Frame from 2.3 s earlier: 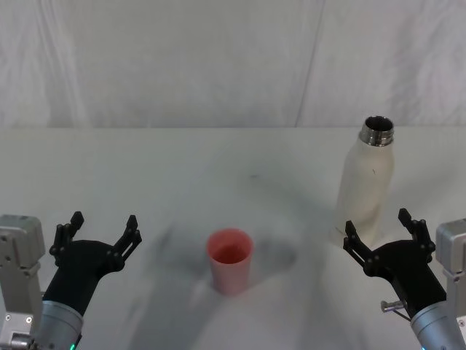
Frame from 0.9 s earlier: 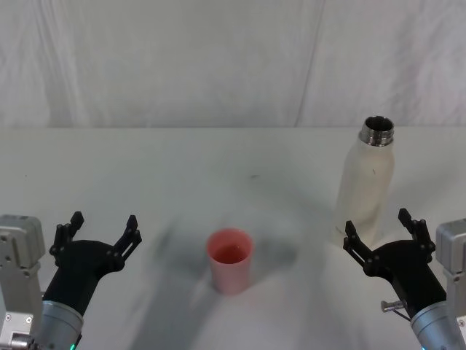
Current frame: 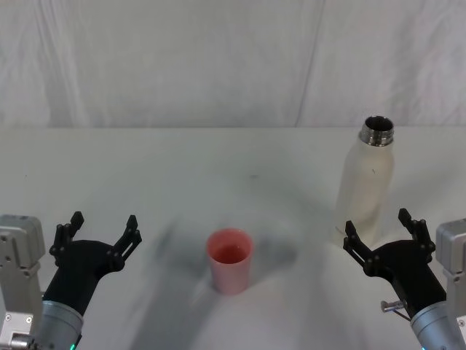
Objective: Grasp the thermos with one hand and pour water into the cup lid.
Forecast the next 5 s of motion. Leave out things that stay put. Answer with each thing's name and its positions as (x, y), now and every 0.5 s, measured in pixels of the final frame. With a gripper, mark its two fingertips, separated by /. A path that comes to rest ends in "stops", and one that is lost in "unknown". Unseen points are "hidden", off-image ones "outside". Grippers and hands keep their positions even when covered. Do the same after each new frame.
robot's right gripper: (349, 223)/(399, 213) (349, 223)/(399, 213) (351, 223)/(401, 213) (351, 217)/(401, 207) (356, 210)/(404, 200) (355, 207)/(402, 196) (354, 206)/(401, 196) (349, 204)/(394, 195) (342, 200)/(386, 192) (338, 197)/(381, 190) (339, 197)/(381, 190)

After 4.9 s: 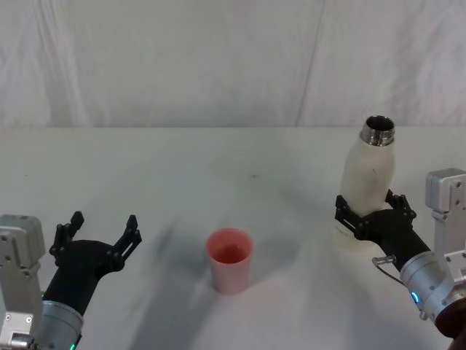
white thermos bottle: (366, 184) (367, 183) (367, 183) (363, 182) (358, 176) (349, 179) (337, 190) (327, 198) (322, 201) (312, 201) (301, 200)
robot's right gripper: (338, 197)/(381, 191) (340, 197)/(381, 190) (340, 197)/(381, 190) (338, 196)/(379, 189) (334, 196)/(376, 178) (333, 197)/(374, 168) (324, 209)/(358, 173) (320, 214)/(350, 178) (312, 216)/(337, 180) (305, 214)/(328, 177) (295, 213)/(315, 177)

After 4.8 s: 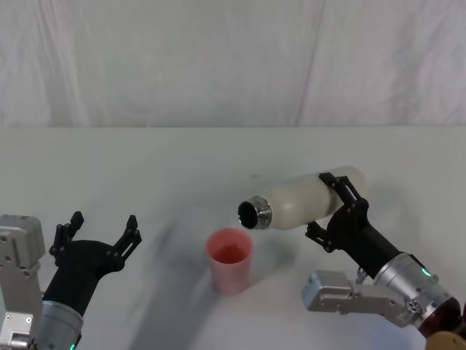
white thermos bottle: (306, 200) (294, 200) (290, 196) (298, 192) (300, 189) (300, 186) (300, 183) (301, 181) (303, 180) stops
robot's right gripper: (299, 213)/(320, 177) (289, 214)/(307, 178) (287, 209)/(303, 173) (296, 205)/(310, 170) (297, 201)/(311, 166) (297, 198)/(310, 164) (297, 195)/(310, 161) (299, 192)/(311, 158) (301, 191)/(313, 158) stops

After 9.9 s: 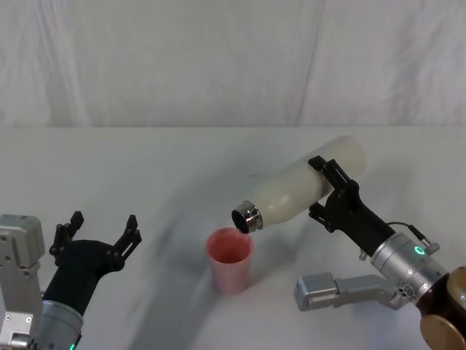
white thermos bottle: (301, 184) (301, 184) (303, 184) (308, 184) (316, 183) (320, 176) (338, 166) (356, 167) (365, 173) (365, 182) (363, 181)
robot's right gripper: (299, 195)/(310, 162) (300, 195)/(310, 162) (301, 196)/(312, 162) (304, 197)/(319, 163) (309, 198)/(332, 162) (315, 194)/(346, 159) (322, 190)/(360, 160) (331, 189)/(373, 169) (339, 191)/(380, 178) (337, 201)/(379, 188) (332, 197)/(373, 185)

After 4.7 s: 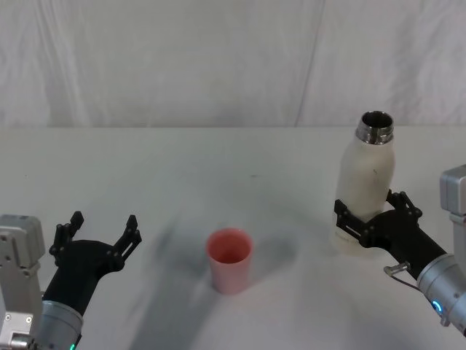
white thermos bottle: (364, 184) (362, 180) (360, 175) (359, 175) (356, 177) (352, 180) (349, 184) (350, 184) (352, 184) stops
robot's right gripper: (337, 202)/(378, 189) (331, 194)/(372, 181) (331, 190)/(372, 178) (334, 190)/(375, 181) (331, 192)/(371, 182) (326, 196)/(365, 186) (325, 200)/(364, 189) (325, 200)/(364, 190) (324, 200)/(366, 189) (324, 200)/(365, 189) (334, 207)/(375, 198)

